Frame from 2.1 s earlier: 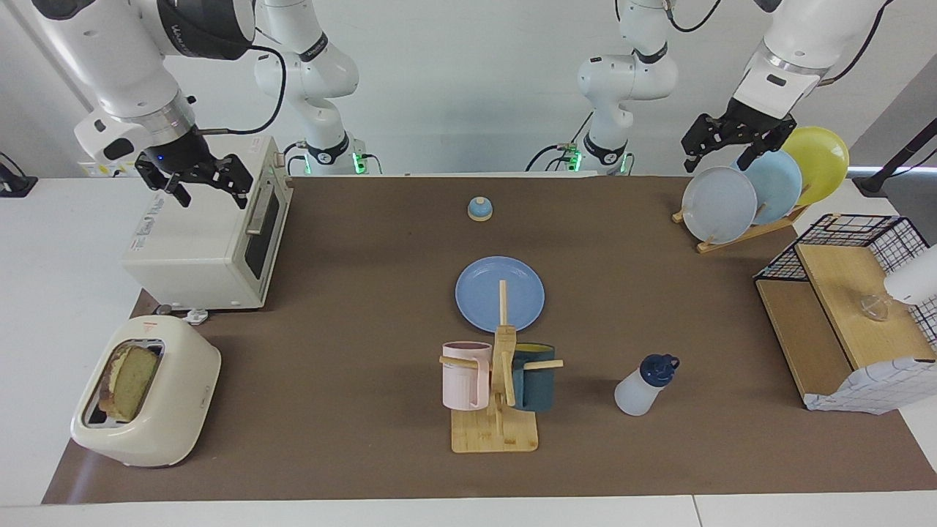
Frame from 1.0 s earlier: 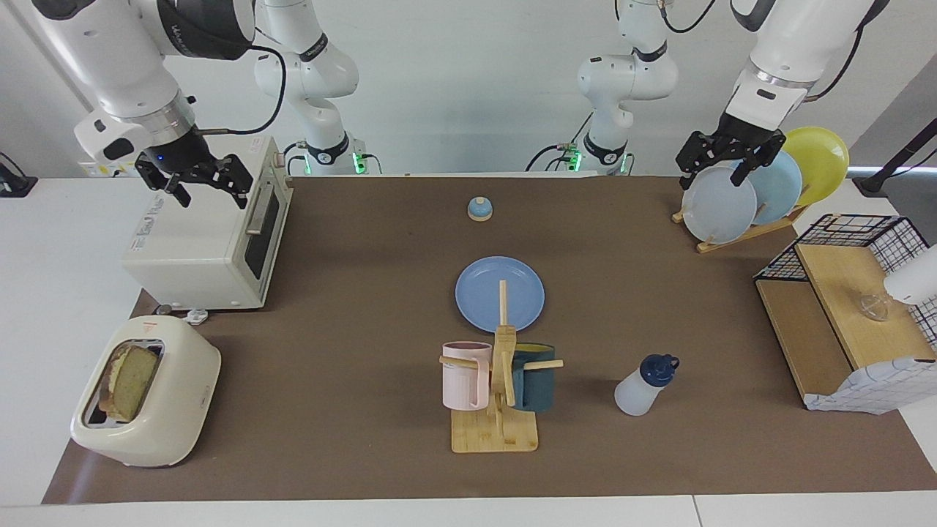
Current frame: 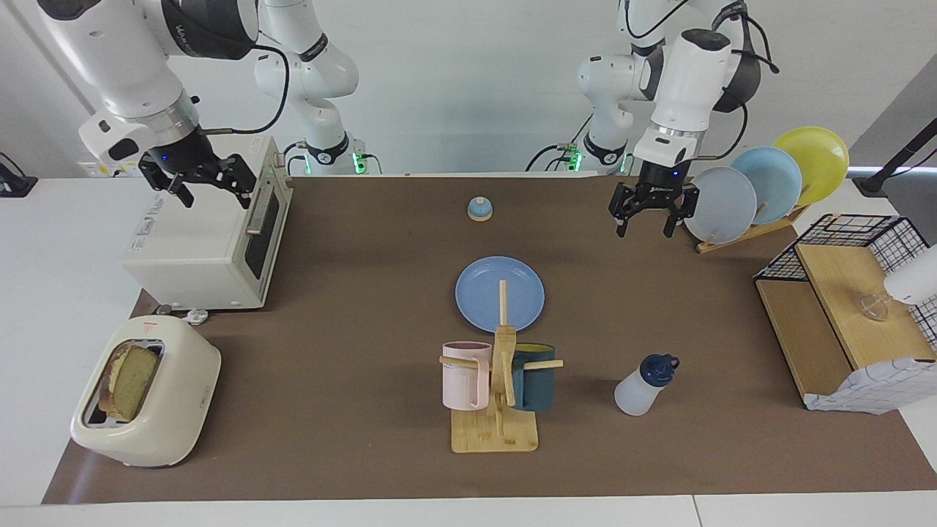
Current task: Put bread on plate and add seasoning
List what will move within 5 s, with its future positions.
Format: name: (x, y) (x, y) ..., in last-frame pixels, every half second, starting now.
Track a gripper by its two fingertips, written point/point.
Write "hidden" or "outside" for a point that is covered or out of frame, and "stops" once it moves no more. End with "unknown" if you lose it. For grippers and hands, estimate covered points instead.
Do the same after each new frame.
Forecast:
slice of bread: (129, 384) (129, 384) (129, 384) (129, 384) (128, 384) (126, 384) (122, 356) (239, 291) (365, 262) (459, 265) (494, 284)
robot's left gripper: (623, 236)/(667, 235) (598, 251)/(639, 252) (601, 271)/(641, 273) (601, 294)/(640, 297) (606, 306)/(646, 309) (615, 326)/(654, 328) (619, 346)/(660, 346) (615, 356)/(655, 353) (619, 367)/(661, 364) (625, 380)/(669, 375) (626, 387)/(669, 382)
robot's right gripper: (193, 204)/(246, 205) (176, 243)/(235, 240) (117, 318)/(184, 310) (92, 351)/(154, 344) (99, 366)/(146, 361) (110, 366)/(115, 365) (90, 329)/(97, 328) (214, 258)/(219, 256) (365, 226)/(369, 225) (452, 243)/(456, 242) (486, 266)/(490, 265)

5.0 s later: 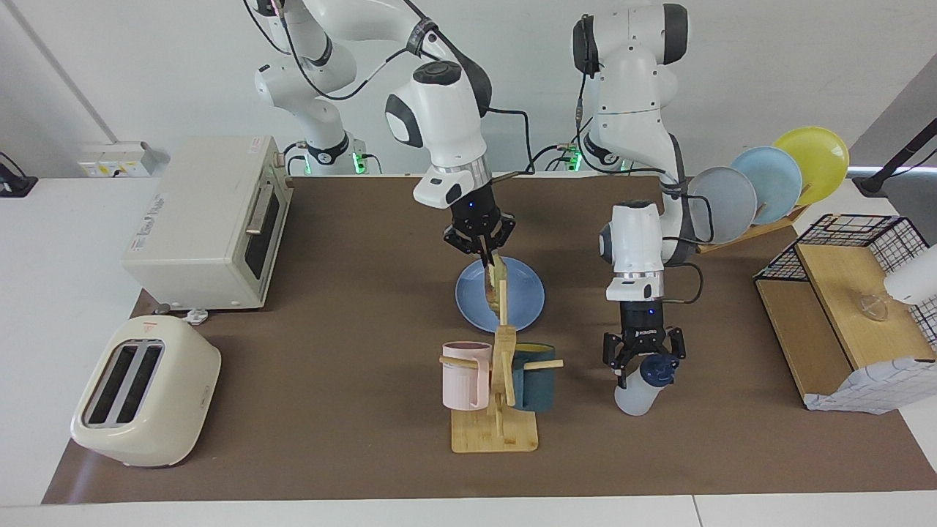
slice of bread: (496, 285) (502, 288) (515, 281) (504, 284) (493, 287) (483, 291) (477, 296) (473, 298) stops
seasoning bottle with blue cap: (644, 386) (644, 386) (644, 387) (648, 388) (653, 390) (658, 387) (666, 368) (668, 305) (669, 243) (663, 201) (622, 150)
robot's left gripper: (626, 388)/(669, 383) (629, 393)/(671, 387) (626, 393)/(669, 388) (630, 397)/(663, 393) (633, 398)/(659, 395) (647, 402)/(667, 398) (655, 380)/(676, 377) (647, 321)/(667, 322) (655, 245)/(677, 251) (651, 201)/(670, 214) (617, 152)/(630, 167)
robot's right gripper: (487, 266)/(491, 265) (499, 267)/(502, 266) (505, 263)/(508, 262) (486, 269)/(489, 268) (468, 277)/(471, 277) (462, 279)/(465, 278) (449, 284)/(458, 283) (427, 283)/(467, 280) (436, 266)/(481, 262) (448, 256)/(491, 251) (424, 231)/(461, 225)

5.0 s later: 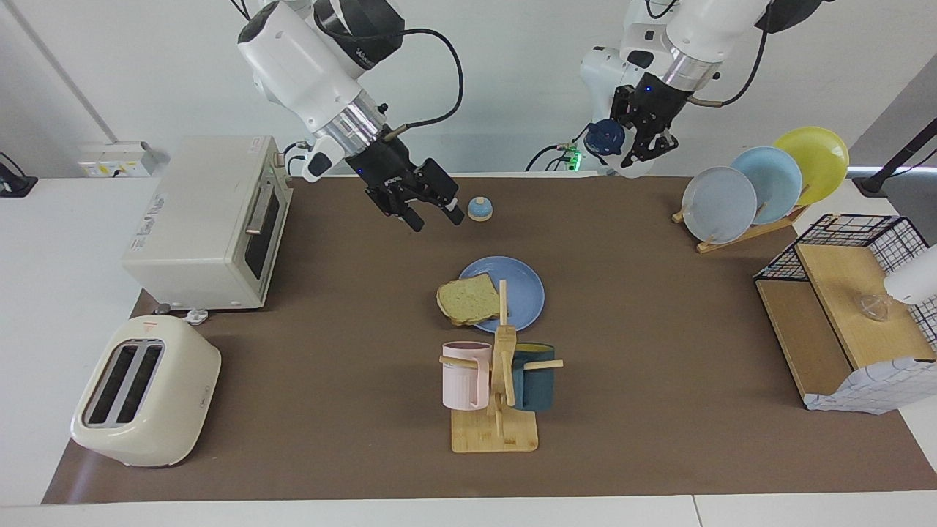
seasoning bottle with blue cap: (619, 146) (595, 131) (583, 125) (580, 126) (578, 137) (572, 152) (563, 163) (553, 167) stops
robot's left gripper: (615, 149)/(627, 165) (584, 131)/(591, 148) (577, 129)/(581, 146) (576, 129)/(580, 146) (573, 137)/(581, 153) (564, 154)/(573, 170) (559, 163)/(568, 178) (548, 167)/(557, 182) stops
robot's right gripper: (423, 230)/(461, 223) (419, 208)/(451, 200) (476, 132)/(508, 120) (447, 169)/(478, 161) (432, 172)/(465, 165) (437, 163)/(471, 153) (471, 143)/(503, 131) (506, 162)/(535, 152) (508, 162)/(534, 153) (516, 157)/(536, 149) (520, 155)/(535, 150)

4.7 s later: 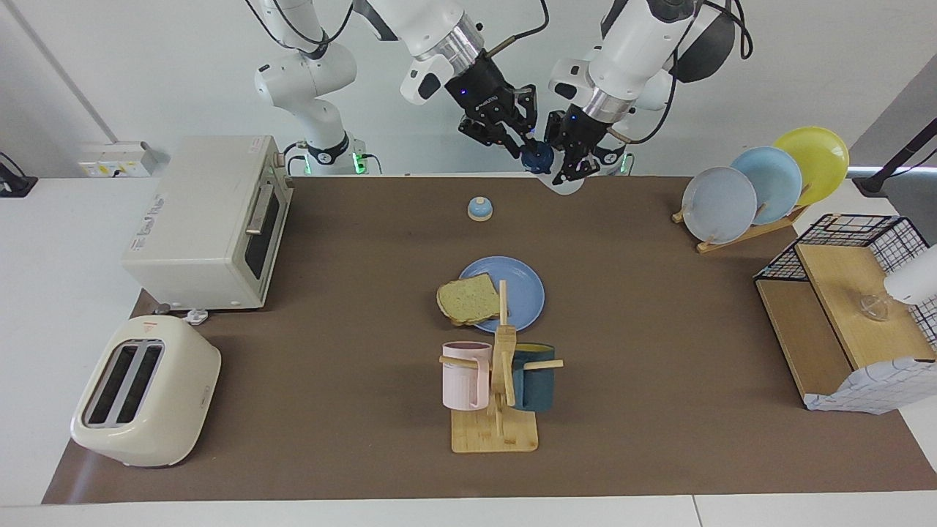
seasoning bottle with blue cap: (553, 167) (554, 167) (555, 168) (555, 170) (554, 169) (555, 169) (563, 173) (583, 188) (609, 205) (634, 232) (645, 266)
robot's left gripper: (548, 168)/(557, 183) (548, 168)/(558, 183) (548, 168)/(558, 183) (548, 169)/(558, 184) (547, 168)/(557, 183) (549, 169)/(558, 184) (551, 172)/(563, 186) (574, 189)/(590, 201) (601, 206)/(619, 217) (625, 232)/(645, 239) (632, 271)/(650, 275)
robot's right gripper: (520, 155)/(535, 150) (522, 155)/(532, 151) (524, 155)/(530, 152) (524, 154)/(528, 153) (515, 160)/(517, 159) (483, 178)/(504, 170) (385, 207)/(435, 200) (249, 212)/(299, 218) (224, 204)/(277, 211) (212, 206)/(265, 212) (214, 202)/(266, 208)

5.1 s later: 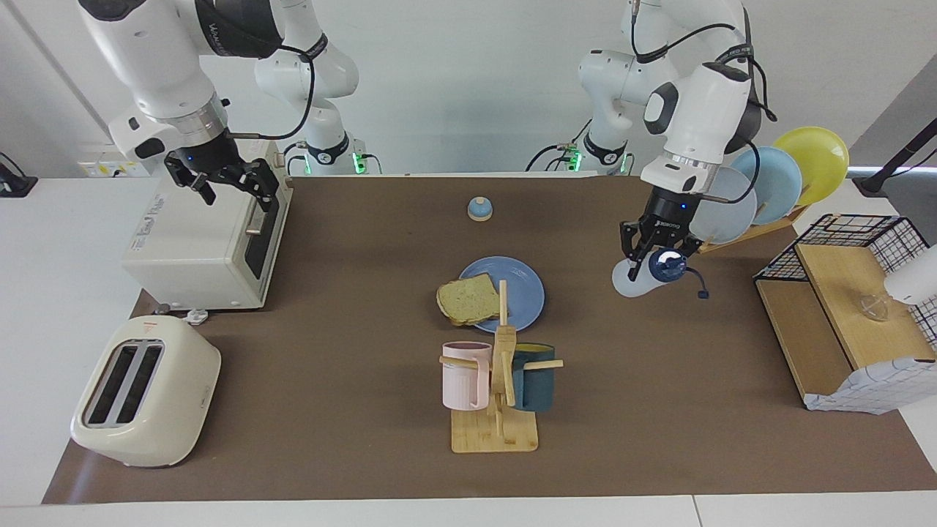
seasoning bottle with blue cap: (646, 274) (650, 322) (643, 343) (641, 351) stops
robot's left gripper: (636, 282)/(654, 285) (640, 334)/(658, 335) (635, 353)/(653, 353) (633, 361)/(651, 361) (629, 362)/(655, 363) (623, 357)/(668, 358) (623, 351)/(667, 352) (618, 323)/(660, 324) (607, 279)/(648, 285) (620, 224)/(664, 234) (657, 184)/(705, 192)
robot's right gripper: (214, 202)/(266, 208) (203, 203)/(256, 207) (181, 203)/(235, 206) stops

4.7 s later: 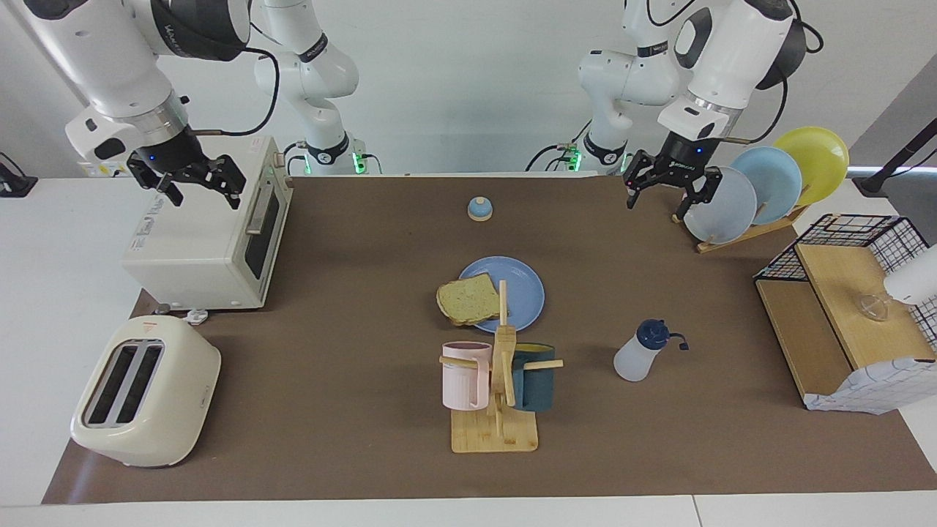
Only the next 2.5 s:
robot's left gripper: (634, 206)/(680, 215) (677, 172)/(727, 178) (686, 158)/(736, 161) (698, 187)/(746, 188) (694, 182)/(744, 183) (681, 179)/(730, 181)

